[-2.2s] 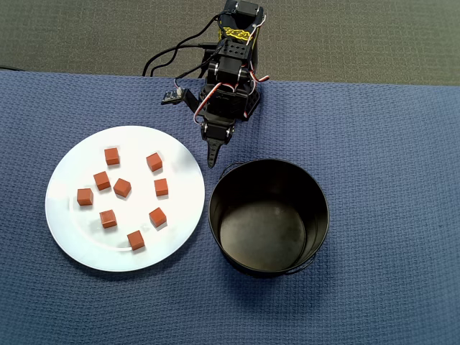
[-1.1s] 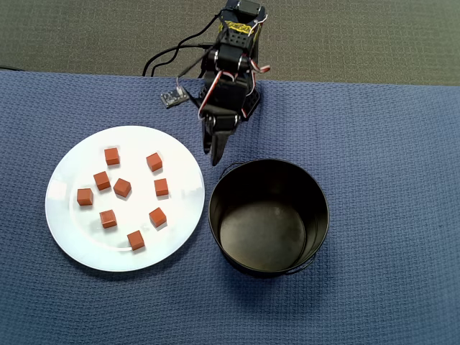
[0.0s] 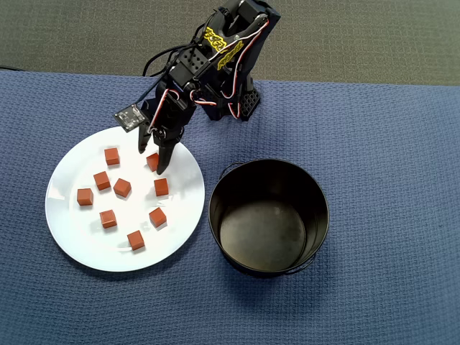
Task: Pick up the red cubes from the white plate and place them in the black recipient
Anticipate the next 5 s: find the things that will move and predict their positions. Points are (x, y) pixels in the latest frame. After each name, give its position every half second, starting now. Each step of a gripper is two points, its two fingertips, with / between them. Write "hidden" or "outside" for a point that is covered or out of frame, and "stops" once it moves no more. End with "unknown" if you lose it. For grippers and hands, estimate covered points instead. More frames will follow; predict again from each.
red cube: (155, 162) (166, 157) (177, 152) (199, 169) (250, 255) (259, 261) stops
red cube: (161, 187) (161, 187) (161, 187) (161, 187) (161, 187) (161, 187) (161, 187) (161, 186) (163, 179) (164, 172) (214, 198)
gripper: (141, 158)/(152, 170) (149, 159)/(157, 171) (150, 162)/(151, 163) (197, 158)/(198, 160) (211, 171)/(218, 182) (142, 169)/(148, 181) (151, 173)/(153, 185) (165, 184)/(166, 195) (165, 188)/(166, 190) (161, 171)/(161, 173) (225, 180)/(226, 181)

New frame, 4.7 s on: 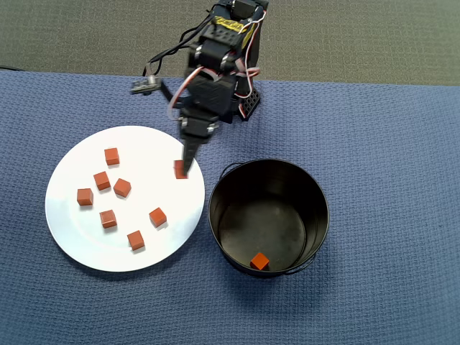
red cube: (180, 170) (244, 222) (278, 250) (278, 250) (278, 250) (278, 250) (278, 250) (278, 250) (278, 250) (280, 252) (283, 254)
red cube: (157, 217) (157, 217) (157, 217) (157, 217) (157, 217) (158, 217) (158, 218) (158, 218) (149, 205) (191, 214) (261, 238)
gripper: (185, 168)/(185, 170) (252, 193)/(258, 203) (164, 173)/(169, 184) (130, 194)/(141, 207) (142, 211)/(154, 223) (153, 216)/(164, 226) (153, 211)/(163, 221) (152, 214)/(160, 222) (151, 216)/(152, 218) (159, 171)/(159, 173) (242, 194)/(253, 204)

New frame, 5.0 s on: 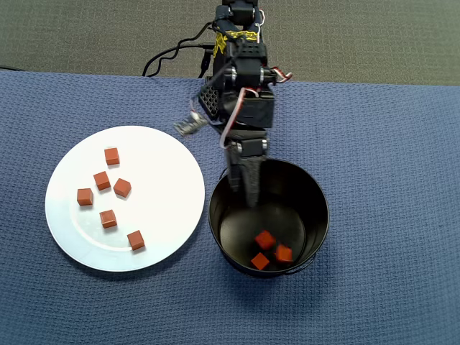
red cube: (265, 240) (267, 241) (267, 241) (267, 241) (267, 241) (267, 241) (268, 240) (272, 240) (276, 239) stops
red cube: (122, 188) (122, 188) (122, 188) (122, 188) (122, 187) (122, 186) (135, 192) (174, 213) (213, 233) (239, 247) (239, 247)
gripper: (239, 193)/(249, 205) (136, 175)/(142, 188) (115, 173)/(127, 189) (116, 180)/(128, 196) (114, 184)/(122, 197) (113, 187)/(118, 195) (116, 188)/(117, 189) (123, 169)/(124, 171) (219, 202)/(220, 204) (158, 187)/(162, 198) (106, 171)/(112, 185)

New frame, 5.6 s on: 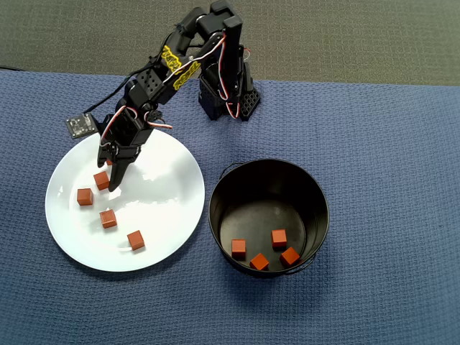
red cube: (279, 238) (279, 238) (279, 238) (279, 238) (289, 225) (285, 220) stops
red cube: (102, 180) (145, 189) (188, 197) (231, 206) (252, 233) stops
red cube: (112, 156) (112, 156) (113, 156) (113, 156) (113, 156) (113, 156) (113, 156) (113, 156) (117, 157) (155, 170) (252, 208)
gripper: (98, 171)/(105, 186) (96, 175)/(97, 177) (124, 171)/(124, 173) (230, 203)/(231, 204) (162, 187)/(167, 200) (96, 156)/(103, 171) (91, 147)/(98, 163) (106, 153)/(110, 166) (112, 156)/(113, 158) (144, 161)/(144, 163) (245, 188)/(257, 201)

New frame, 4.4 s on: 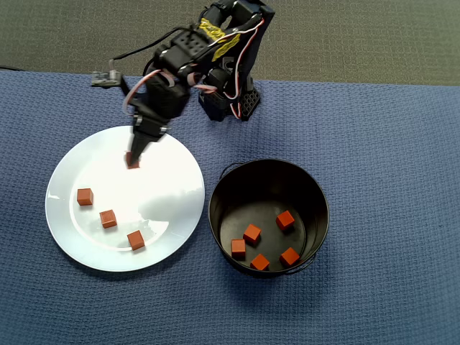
red cube: (290, 256) (290, 256) (279, 261) stops
red cube: (285, 220) (285, 220) (294, 219) stops
red cube: (132, 160) (247, 209) (276, 205) stops
red cube: (85, 197) (85, 197) (85, 197) (85, 197) (85, 197) (85, 197) (85, 197) (85, 195) (116, 170) (207, 196) (268, 225)
gripper: (127, 157)/(127, 158) (239, 189)/(244, 195) (147, 178)/(153, 192) (100, 179)/(103, 190) (85, 185)/(85, 196) (80, 188)/(79, 198) (83, 198)/(82, 207) (84, 198)/(83, 200) (91, 161)/(91, 162) (206, 179)/(206, 180) (162, 181)/(169, 192)

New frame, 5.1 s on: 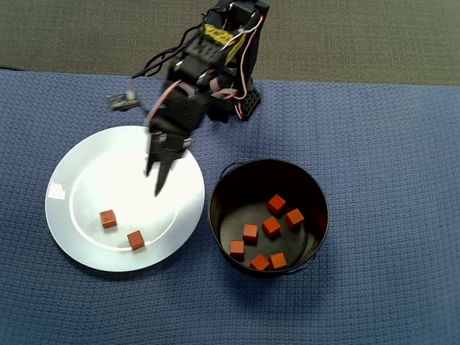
red cube: (237, 248) (237, 248) (237, 248) (237, 248) (237, 248) (237, 248) (237, 248) (239, 248) (251, 250) stops
red cube: (108, 218) (108, 218) (108, 218) (108, 218) (108, 218) (106, 215) (109, 206) (163, 189) (266, 245) (288, 236) (290, 236)
gripper: (147, 182)/(152, 193) (111, 191)/(115, 204) (108, 204)/(112, 217) (104, 212)/(107, 223) (102, 214)/(104, 222) (106, 216)/(108, 224) (100, 211)/(100, 212) (160, 188)/(160, 190) (203, 200)/(211, 212) (110, 204)/(114, 217) (126, 233)/(132, 246)

